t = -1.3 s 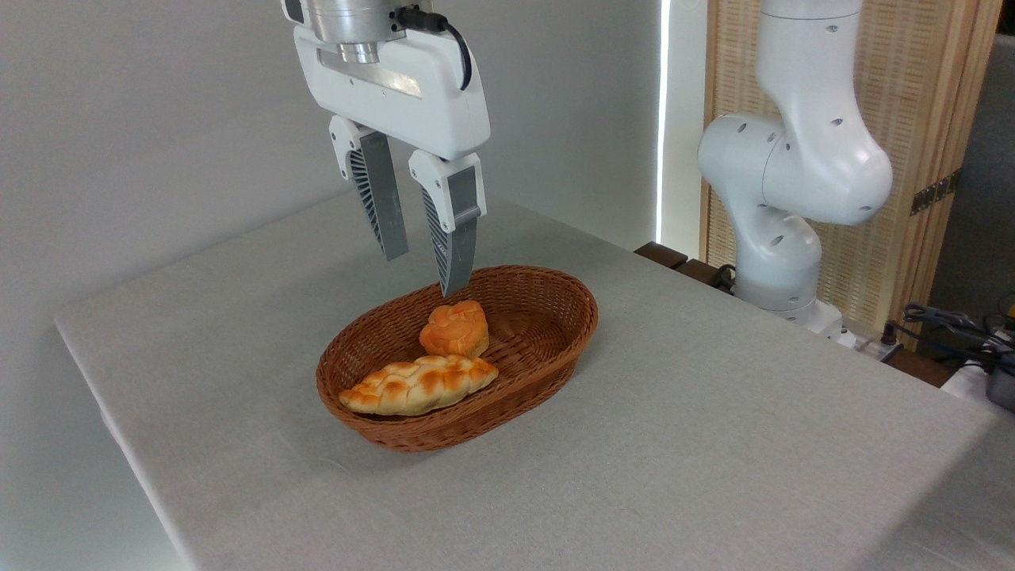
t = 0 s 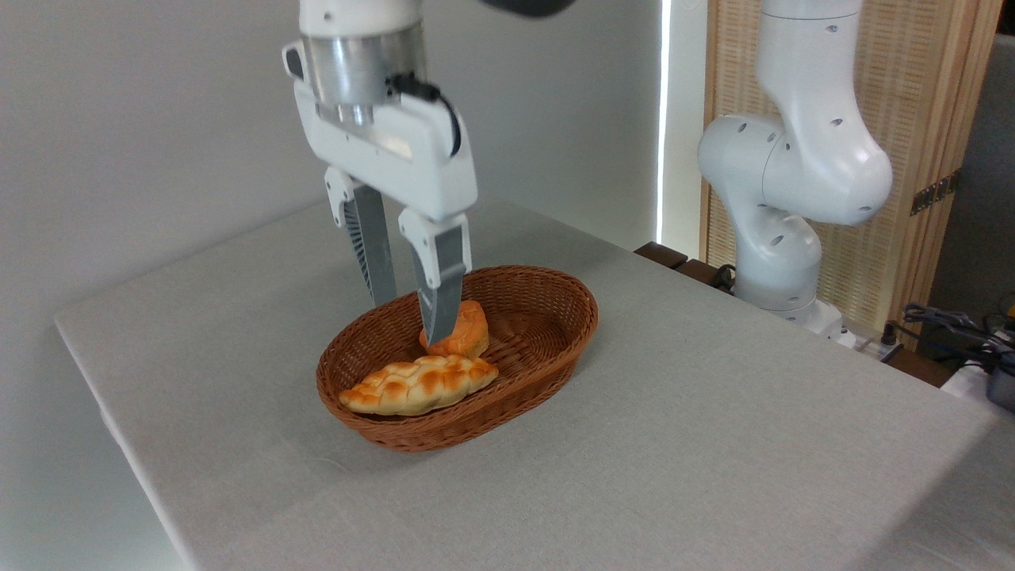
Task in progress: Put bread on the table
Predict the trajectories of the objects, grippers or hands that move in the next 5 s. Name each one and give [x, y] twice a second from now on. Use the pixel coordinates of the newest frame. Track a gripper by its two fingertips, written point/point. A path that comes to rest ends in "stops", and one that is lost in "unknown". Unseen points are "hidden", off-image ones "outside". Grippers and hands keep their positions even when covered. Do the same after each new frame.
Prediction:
long braided bread loaf: [419, 385] [419, 385] [417, 379] [417, 375] [419, 377] [428, 350] [496, 382] [552, 463] [567, 508] [574, 525] [574, 525]
robot gripper: [384, 306]/[435, 344] [410, 351]/[448, 387] [424, 366]/[459, 401] [429, 367]/[459, 397] [435, 370]/[452, 388] [445, 337]/[456, 348] [514, 360]/[527, 371] [569, 439]/[583, 451] [570, 467]/[601, 499] [553, 459]/[608, 517] [455, 350]/[522, 398]

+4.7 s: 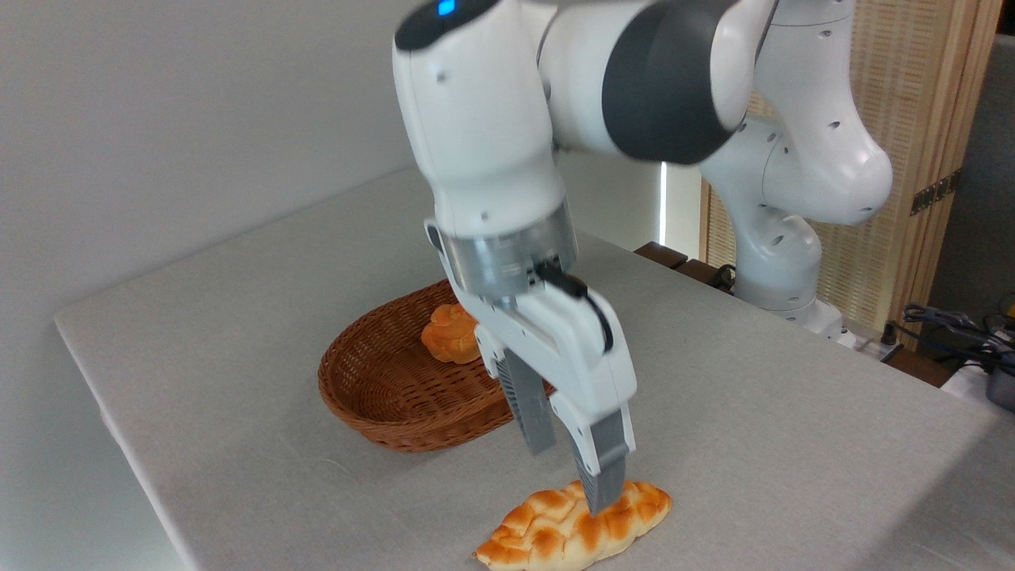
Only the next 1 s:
robot gripper: [539, 454]/[598, 512] [398, 281]/[471, 322] [363, 265]/[419, 305]

